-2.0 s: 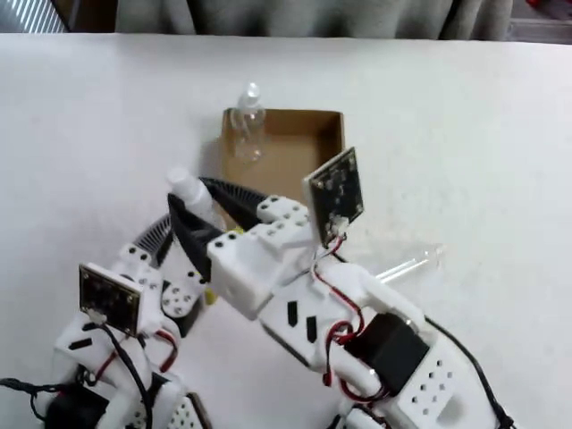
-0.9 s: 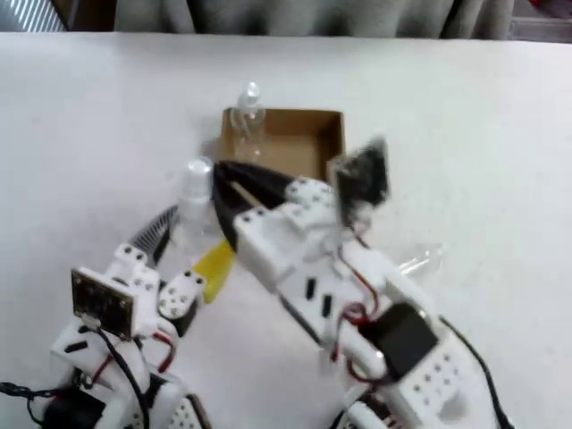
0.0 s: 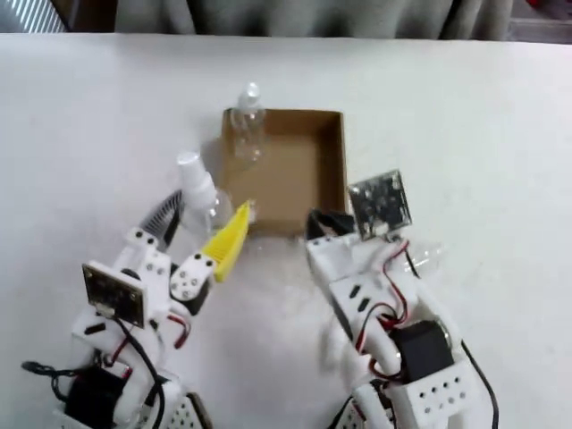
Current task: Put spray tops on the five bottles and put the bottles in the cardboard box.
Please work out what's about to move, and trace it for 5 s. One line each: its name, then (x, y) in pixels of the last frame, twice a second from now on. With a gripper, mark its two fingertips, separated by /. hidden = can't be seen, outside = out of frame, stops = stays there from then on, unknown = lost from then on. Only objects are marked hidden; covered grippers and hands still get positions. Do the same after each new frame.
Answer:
clear bottle with white spray top: (207, 206) (217, 172) (224, 137) (228, 129) (235, 132) (235, 130) (224, 113) (211, 108) (209, 104) (227, 134) (237, 156)
left gripper: (185, 188)/(249, 201) (197, 151)/(260, 165) (207, 118)/(265, 130) (215, 112)/(264, 121) (223, 115)/(269, 122) (223, 112)/(269, 119) (207, 97)/(260, 102) (191, 94)/(250, 99) (188, 94)/(247, 93) (205, 121)/(270, 126) (216, 142)/(283, 151)
right gripper: (309, 214)/(314, 211) (361, 250)/(367, 247) (382, 261)/(388, 258) (384, 261)/(390, 258) (384, 262)/(390, 259) (386, 258)/(391, 256) (381, 235)/(387, 232) (330, 201)/(337, 199) (248, 224)/(253, 218) (241, 232)/(247, 226) (237, 237)/(244, 232)

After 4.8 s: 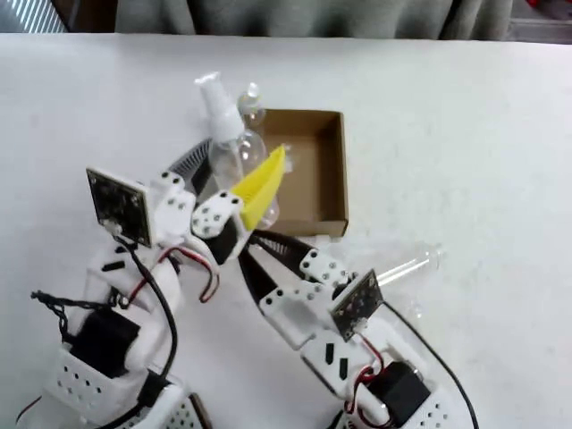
clear bottle with white spray top: (238, 152) (236, 161) (230, 172) (230, 167) (225, 152) (222, 140) (232, 140) (239, 139) stops
left gripper: (215, 138)/(284, 146) (216, 149)/(281, 158) (206, 161)/(276, 169) (201, 154)/(274, 159) (201, 136)/(265, 140) (205, 121)/(256, 127) (217, 127)/(264, 132) (225, 131)/(269, 135) stops
right gripper: (238, 236)/(244, 231) (237, 240)/(243, 234) (240, 237)/(247, 231) (253, 239)/(258, 234) (292, 243)/(297, 239) (330, 251)/(336, 247) (341, 267)/(346, 264) stops

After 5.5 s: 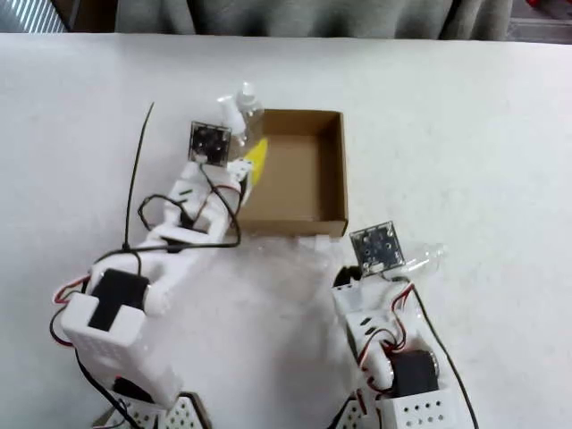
clear plastic bottle: (286, 270) (286, 270) (286, 270) (286, 270) (286, 270) (286, 270) (286, 270) (286, 270) (286, 270) (281, 272) (268, 278)
left gripper: (223, 134)/(266, 138) (216, 137)/(268, 143) (210, 140)/(270, 149) (200, 151)/(264, 160) (178, 193)/(226, 198) (156, 234)/(187, 236) (145, 265)/(164, 265) (149, 273)/(163, 275) (151, 276)/(165, 277) stops
right gripper: (341, 270)/(346, 266) (341, 271)/(346, 267) (341, 271)/(346, 268) (341, 270)/(347, 266) (343, 260)/(350, 256) (345, 250)/(353, 246) (337, 248)/(345, 244) (322, 256)/(329, 251) (319, 262)/(326, 258) (309, 274)/(316, 269) (288, 293)/(295, 287)

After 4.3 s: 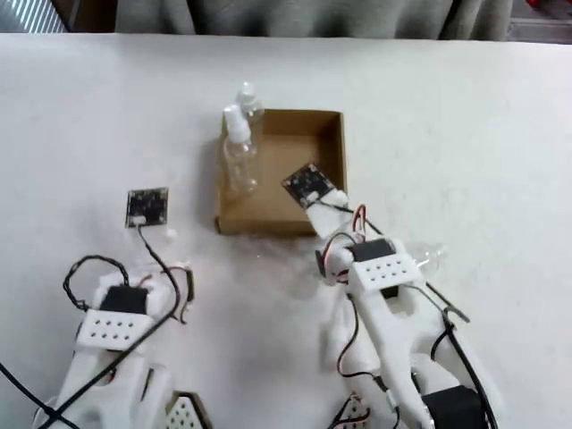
clear plastic bottle: (286, 270) (273, 276) (264, 281) (268, 281) (268, 281) (268, 281) (269, 281) (270, 281) (270, 281) (270, 281) (252, 265)
white spray top: (333, 340) (333, 340) (333, 340) (333, 340) (333, 340) (333, 340) (333, 340) (333, 340) (333, 340) (333, 340) (344, 340)
left gripper: (152, 277)/(166, 279) (152, 277)/(166, 279) (151, 275)/(166, 276) (163, 260)/(188, 263) (197, 247)/(247, 251) (219, 246)/(283, 248) (222, 252)/(285, 248) (226, 258)/(286, 249) (225, 264)/(293, 249) (232, 267)/(294, 256) (236, 264)/(253, 261)
right gripper: (317, 266)/(324, 262) (296, 285)/(304, 280) (287, 298)/(294, 292) (314, 286)/(321, 281) (321, 281)/(328, 275) stops

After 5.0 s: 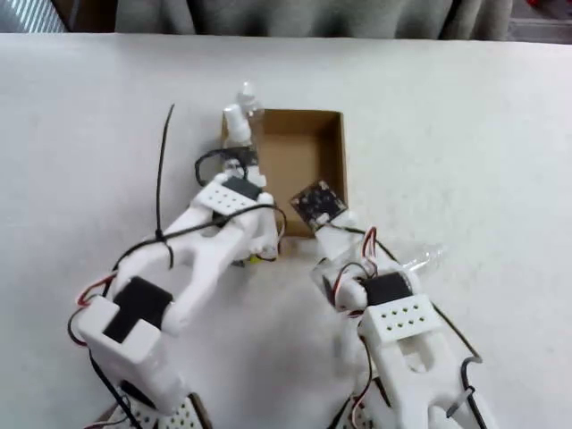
clear plastic bottle: (252, 265) (249, 264) (247, 263) (243, 263) (241, 263) (241, 263) (241, 263) (241, 263) (241, 264) stops
white spray top: (344, 340) (348, 338) (351, 336) (356, 334) (349, 337) (338, 338) hidden (315, 334) stops
left gripper: (236, 264)/(253, 261) (221, 256)/(237, 255) (206, 248)/(221, 249) (188, 240)/(201, 242) (146, 228)/(159, 228) (113, 223)/(127, 223) (113, 223)/(126, 223) (114, 223)/(127, 223) (108, 225)/(122, 223) (115, 228)/(129, 227) (132, 233)/(148, 233)
right gripper: (321, 281)/(328, 275) (351, 275)/(357, 270) (381, 270)/(386, 264) (415, 273)/(418, 266) (413, 289)/(414, 282) (383, 304)/(380, 297) (363, 304)/(362, 297) (349, 290)/(350, 283) (280, 292)/(285, 286) (245, 293)/(251, 287) (256, 287)/(262, 280)

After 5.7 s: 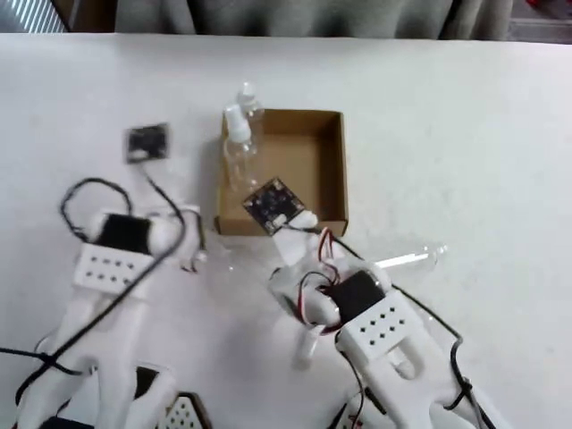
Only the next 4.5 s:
clear plastic bottle: (240, 272) (240, 273) (240, 275) (238, 284) (229, 292) (226, 295) (226, 295) (222, 297) (213, 302) (204, 306)
left gripper: (156, 240)/(173, 242) (184, 256)/(227, 256) (213, 273)/(281, 271) (212, 286)/(273, 277) (212, 284)/(257, 284) (210, 282)/(257, 286) (207, 282)/(262, 288) (205, 280)/(261, 287) (205, 275)/(250, 283) (204, 271)/(240, 279)
right gripper: (272, 278)/(278, 271) (273, 277)/(279, 270) (274, 277)/(281, 270) (274, 277)/(280, 270) (273, 277)/(280, 270) (276, 275)/(283, 268) (280, 273)/(286, 265) (284, 274)/(291, 266) (291, 278)/(298, 271) (299, 283)/(305, 276)

